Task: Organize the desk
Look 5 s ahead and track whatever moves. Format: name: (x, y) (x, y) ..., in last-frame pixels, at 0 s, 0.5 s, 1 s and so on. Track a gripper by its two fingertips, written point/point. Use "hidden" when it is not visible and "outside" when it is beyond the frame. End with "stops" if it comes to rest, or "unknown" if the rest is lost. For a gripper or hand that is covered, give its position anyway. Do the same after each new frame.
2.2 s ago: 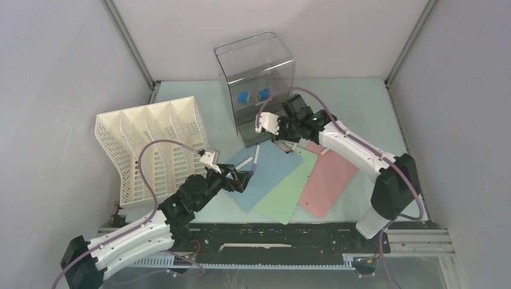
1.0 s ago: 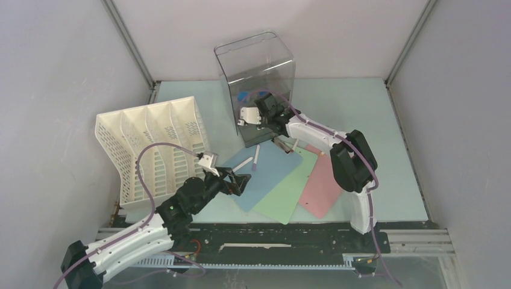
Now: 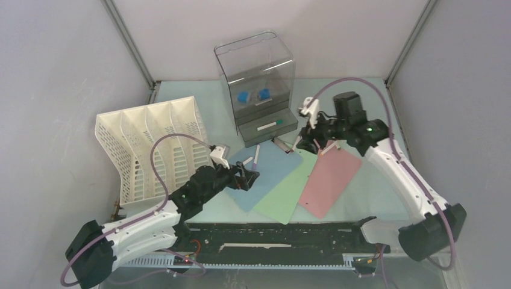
white marker with purple cap: (255, 158) hidden hidden hidden hidden hidden hidden hidden (273, 156) stops
robot's left gripper: (240, 167)/(258, 172) (251, 161)/(269, 164) (250, 163)/(267, 164) (254, 161)/(264, 162) (254, 163)/(261, 164) (257, 163)/(259, 163) (259, 164)/(260, 165) (265, 164)/(265, 164) (269, 164)/(269, 165) (274, 165)/(274, 165) (274, 163)/(274, 163)
robot's right gripper: (296, 147)/(301, 135) (305, 147)/(309, 134) (303, 149)/(307, 136) (303, 149)/(307, 136) (303, 149)/(307, 136) (303, 149)/(306, 136) (302, 150)/(306, 137) (298, 153)/(300, 140) (291, 161)/(292, 148) (283, 161)/(285, 150) (273, 161)/(276, 153)

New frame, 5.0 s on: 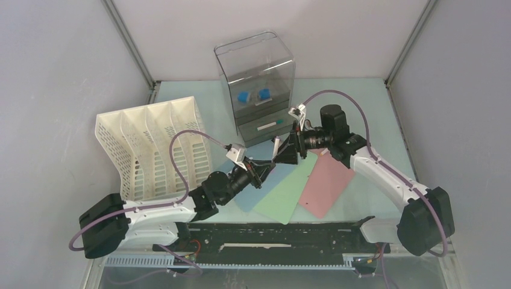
white marker with purple cap: (275, 152) (275, 152) (274, 152) (283, 161) (291, 156) hidden hidden hidden hidden hidden (272, 134)
robot's left gripper: (274, 163)/(274, 163) (274, 163)/(274, 163) (269, 160)/(279, 166) (251, 160)/(270, 170) (240, 164)/(260, 173) (236, 169)/(255, 177) (236, 169)/(255, 177) (236, 170)/(255, 177) (238, 166)/(257, 174) (239, 156)/(257, 161) (240, 145)/(258, 147)
robot's right gripper: (273, 160)/(276, 152) (271, 158)/(272, 155) (271, 156)/(271, 156) (281, 160)/(281, 160) (288, 143)/(288, 143) (281, 126)/(281, 126) (273, 116)/(273, 116) (274, 123)/(274, 112) (278, 136)/(281, 123) (315, 152)/(321, 138) (314, 155)/(320, 141)

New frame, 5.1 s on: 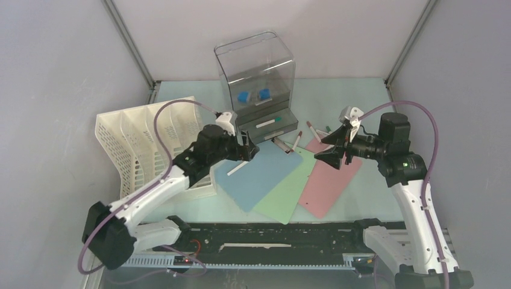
white marker with pale cap: (239, 167) (239, 167) (239, 167) (240, 168) (241, 169) (253, 164) (268, 154) (279, 151) (289, 149) stops
robot's left gripper: (240, 146)/(258, 148) (235, 155)/(250, 159) (236, 165)/(245, 168) (239, 166)/(244, 168) (243, 168)/(243, 168) (253, 167)/(254, 167) (269, 154)/(270, 155) (281, 147)/(282, 148) (290, 150)/(291, 150) stops
robot's right gripper: (315, 155)/(321, 141) (316, 151)/(322, 139) (315, 151)/(322, 139) (315, 151)/(321, 139) (314, 151)/(321, 140) (310, 154)/(315, 143) (302, 158)/(304, 147) (295, 162)/(296, 151) (289, 162)/(290, 152) (286, 161)/(286, 155) (286, 158)/(286, 158)

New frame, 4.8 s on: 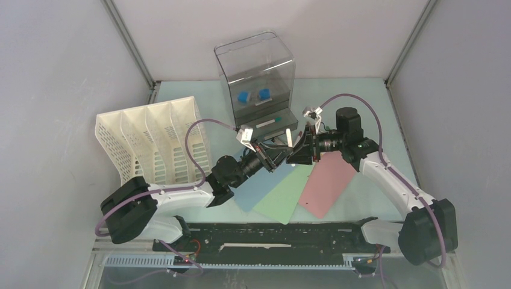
white marker with pale cap: (291, 148) (291, 148) (291, 152) (293, 153) (300, 148) (294, 134) hidden hidden hidden hidden hidden
robot's left gripper: (292, 147)/(292, 148) (290, 146)/(293, 148) (270, 137)/(286, 146) (258, 142)/(275, 150) (256, 147)/(273, 156) (249, 155)/(267, 163) (245, 158)/(262, 166) (241, 159)/(259, 167) stops
robot's right gripper: (285, 161)/(286, 157) (285, 158)/(285, 158) (286, 162)/(286, 161) (290, 164)/(290, 164) (298, 158)/(298, 157) (297, 142)/(298, 141) (287, 123)/(287, 121) (279, 116)/(279, 116) (277, 114)/(277, 113) (278, 118)/(279, 112) (280, 121)/(281, 116)

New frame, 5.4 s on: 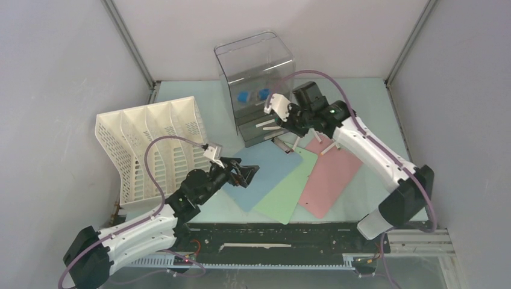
white marker with red-brown cap: (297, 141) (297, 141) (297, 141) hidden hidden hidden hidden hidden hidden (298, 131) hidden
robot's left gripper: (241, 158)/(257, 165) (250, 157)/(266, 165) (267, 150)/(282, 159) (282, 143)/(299, 148) (287, 144)/(305, 150) (293, 141)/(306, 147) (293, 139)/(303, 143) (294, 143)/(299, 145) (297, 144)/(298, 144) (296, 138)/(297, 139) (281, 134)/(283, 135)
robot's right gripper: (291, 130)/(293, 124) (323, 128)/(327, 124) (325, 133)/(327, 127) stops

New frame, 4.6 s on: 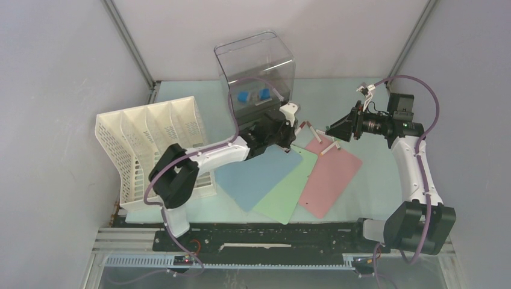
white marker with red-brown cap: (298, 131) hidden hidden hidden hidden hidden hidden hidden (253, 133) stops
robot's left gripper: (294, 137)/(295, 137) (277, 132)/(278, 133) (263, 126)/(265, 127) (257, 129)/(258, 130) (257, 127)/(258, 128) (256, 121)/(260, 128) (248, 115)/(264, 128) (244, 126)/(265, 138) (244, 137)/(265, 146) (240, 142)/(260, 150) (232, 146)/(252, 155)
robot's right gripper: (326, 131)/(331, 126) (326, 131)/(331, 126) (326, 131)/(331, 126) (326, 131)/(330, 126) (326, 131)/(331, 126) (326, 131)/(331, 126) (326, 132)/(330, 127) (324, 132)/(328, 128) (324, 133)/(329, 129) (322, 138)/(330, 133) (309, 130)/(322, 120)

